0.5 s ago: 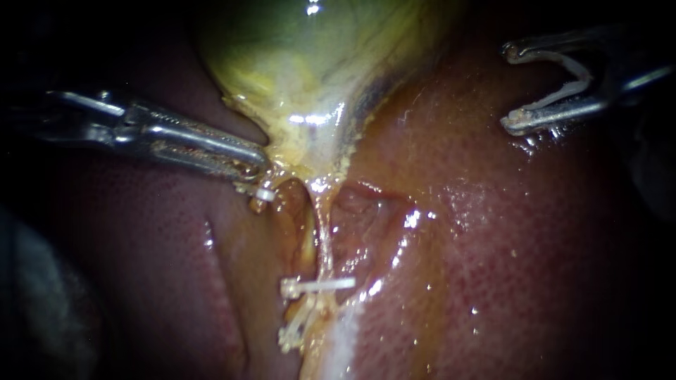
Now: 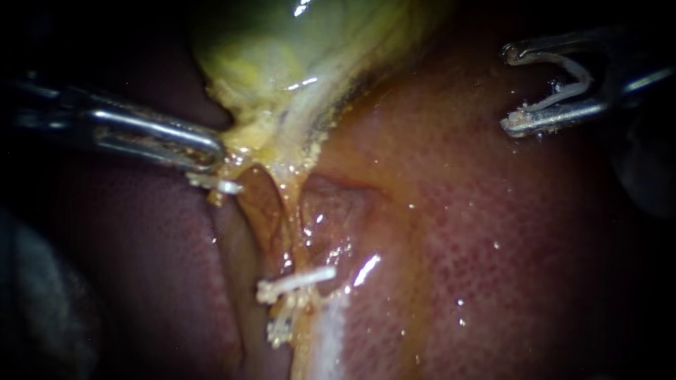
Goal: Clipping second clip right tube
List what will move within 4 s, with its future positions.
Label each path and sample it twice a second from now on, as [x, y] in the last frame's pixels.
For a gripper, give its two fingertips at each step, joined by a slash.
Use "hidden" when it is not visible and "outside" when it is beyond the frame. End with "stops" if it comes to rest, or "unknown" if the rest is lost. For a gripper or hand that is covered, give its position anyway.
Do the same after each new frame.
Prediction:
white surgical clip: [551, 85] [481, 141] [411, 197] [366, 223] [327, 241] [288, 259] [270, 267] [258, 272] [245, 277]
green gallbladder with attached tube: [306, 70] [302, 65] [298, 60] stops
left gripper: [225, 149]/[218, 167] [214, 134]/[207, 152] [204, 119]/[195, 138] [203, 117]/[195, 136] [206, 119]/[197, 138] [208, 120]/[199, 139] stops
right gripper: [504, 53]/[504, 127] [433, 107]/[430, 186] [363, 161]/[357, 245] [321, 190]/[313, 268] [287, 212]/[277, 282] [253, 234]/[241, 296] [233, 248]/[222, 295] [216, 260]/[209, 291] [199, 272]/[195, 287]

